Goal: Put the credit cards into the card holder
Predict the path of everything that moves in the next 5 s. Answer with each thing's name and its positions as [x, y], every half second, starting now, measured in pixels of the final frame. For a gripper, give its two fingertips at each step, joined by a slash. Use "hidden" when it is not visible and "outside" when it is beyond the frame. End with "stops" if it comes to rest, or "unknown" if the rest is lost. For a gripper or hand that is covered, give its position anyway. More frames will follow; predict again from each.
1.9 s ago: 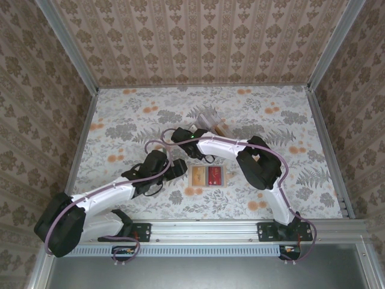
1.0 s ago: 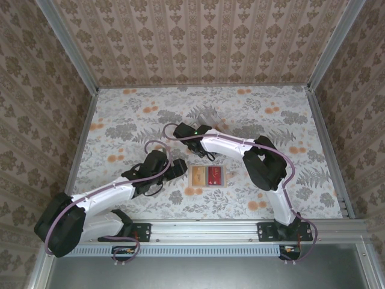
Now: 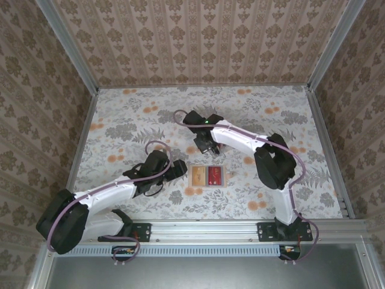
black credit card: [206, 146] [212, 154] [218, 162] [224, 170] [223, 172] [223, 173] [224, 173] [224, 173] [222, 172] [220, 167] [222, 171]
robot's left gripper: [168, 174]/[183, 167] [170, 174]/[185, 167] [176, 173]/[190, 168] [181, 174]/[193, 170] [183, 174]/[193, 171] [184, 174]/[192, 172] stops
robot's right gripper: [210, 144]/[210, 144] [216, 143]/[216, 143] [227, 161]/[227, 161] [226, 168]/[227, 168] [225, 171]/[226, 172] [225, 171]/[225, 171] [225, 171]/[226, 171] [226, 172]/[226, 172] [223, 171]/[224, 171] [222, 166]/[222, 167] [224, 170]/[224, 170]

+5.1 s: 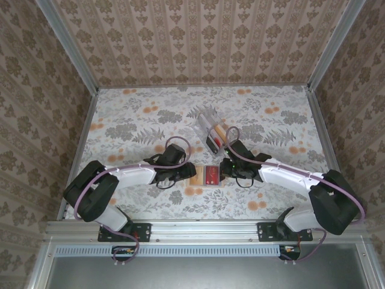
black credit card: [222, 172] [220, 171] [216, 166] [213, 165] [210, 165] [215, 166] [217, 163] [208, 172] [203, 173] stops
robot's left gripper: [186, 174]/[194, 172] [186, 174]/[194, 172] [186, 174]/[194, 172] [186, 174]/[195, 171] [183, 172]/[195, 168] [182, 172]/[194, 168] [178, 172]/[190, 168] [182, 174]/[191, 172] [184, 174]/[189, 173] stops
robot's right gripper: [224, 170]/[224, 170] [222, 170]/[222, 170] [217, 165]/[217, 165] [213, 166]/[213, 166] [210, 165]/[210, 165] [217, 165]/[217, 165] [215, 164]/[216, 164] [208, 171]/[208, 171] [207, 173]/[207, 173] [204, 173]/[204, 173] [207, 175]/[207, 176]

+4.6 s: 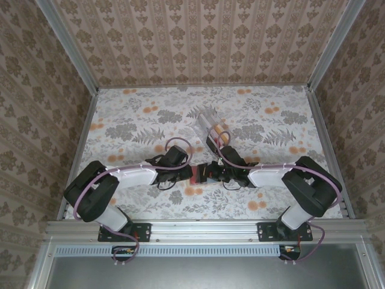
robot's left gripper: [185, 174]/[190, 173] [186, 174]/[190, 173] [186, 174]/[190, 173] [186, 174]/[190, 173] [186, 174]/[191, 173] [187, 174]/[191, 173] [187, 174]/[191, 173] [187, 175]/[191, 174] [183, 168]/[191, 166] [177, 168]/[187, 165] [175, 168]/[187, 164]
robot's right gripper: [205, 173]/[205, 173] [207, 175]/[207, 175] [201, 175]/[202, 175] [204, 177]/[207, 178] [205, 177]/[210, 178] [202, 178]/[205, 179] [201, 178]/[204, 179] [211, 173]/[217, 174] [213, 143]/[220, 142] [213, 140]/[219, 138] [211, 146]/[216, 143]

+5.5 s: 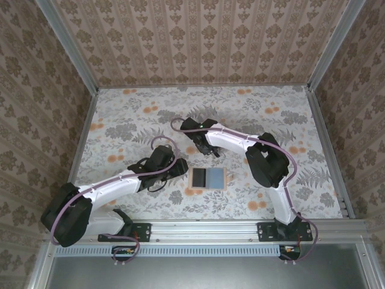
clear plastic card box: [213, 132] [213, 130] [214, 129] [214, 129] [216, 128] stops
black credit card with chip: [212, 144] hidden hidden hidden hidden [208, 146] [217, 150] [210, 152] [208, 151] [206, 163] [206, 170]
robot's left gripper: [173, 169]/[184, 166] [173, 170]/[184, 166] [173, 170]/[184, 166] [173, 170]/[184, 166] [173, 170]/[184, 166] [173, 170]/[184, 166] [185, 161]/[195, 156] [200, 155]/[206, 151] [203, 152]/[205, 151] [202, 162]/[202, 162] [200, 174]/[200, 174]
robot's right gripper: [212, 147]/[217, 143] [214, 144]/[218, 140] [216, 143]/[219, 140] [217, 142]/[219, 140] [217, 140]/[218, 139] [214, 142]/[215, 142] [222, 149]/[222, 149] [215, 152]/[215, 152] [213, 152]/[213, 153] [216, 165]/[219, 166] [223, 174]/[225, 175]

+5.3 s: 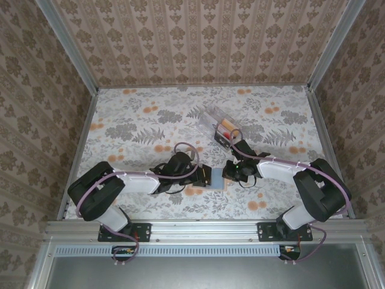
black credit card with chip: [206, 175] [205, 176] [204, 177] [201, 179] [201, 179] [203, 179] [205, 179] [205, 179] [208, 179] [211, 180] [211, 181]
robot's left gripper: [203, 174]/[203, 174] [203, 175]/[203, 175] [200, 177]/[201, 177] [198, 178]/[199, 178] [197, 179]/[199, 179] [198, 179]/[200, 178] [200, 179]/[204, 178] [200, 179]/[205, 178] [202, 179]/[207, 178] [205, 180]/[210, 179] [202, 180]/[210, 179]

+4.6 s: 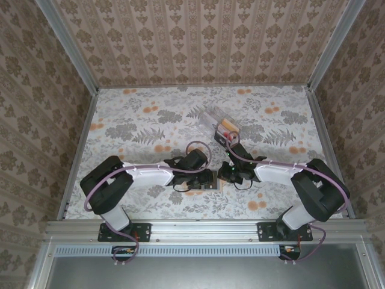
clear plastic card box: [219, 127] [219, 127] [219, 127] [219, 127] [218, 129] [213, 133] [212, 134] [212, 134] [213, 134] [214, 134] [215, 133]
robot's left gripper: [205, 180]/[211, 179] [200, 179]/[210, 178] [196, 168]/[209, 167] [178, 164]/[192, 161] [174, 165]/[188, 161] stops
robot's right gripper: [219, 177]/[220, 177] [221, 177]/[226, 179] [234, 128]/[244, 131] [234, 116]/[245, 120] [227, 120]/[237, 125] [220, 130]/[229, 135] [220, 130]/[231, 129] [219, 137]/[227, 133] [220, 137]/[228, 133] [223, 135]/[228, 132] [225, 133]/[227, 132]

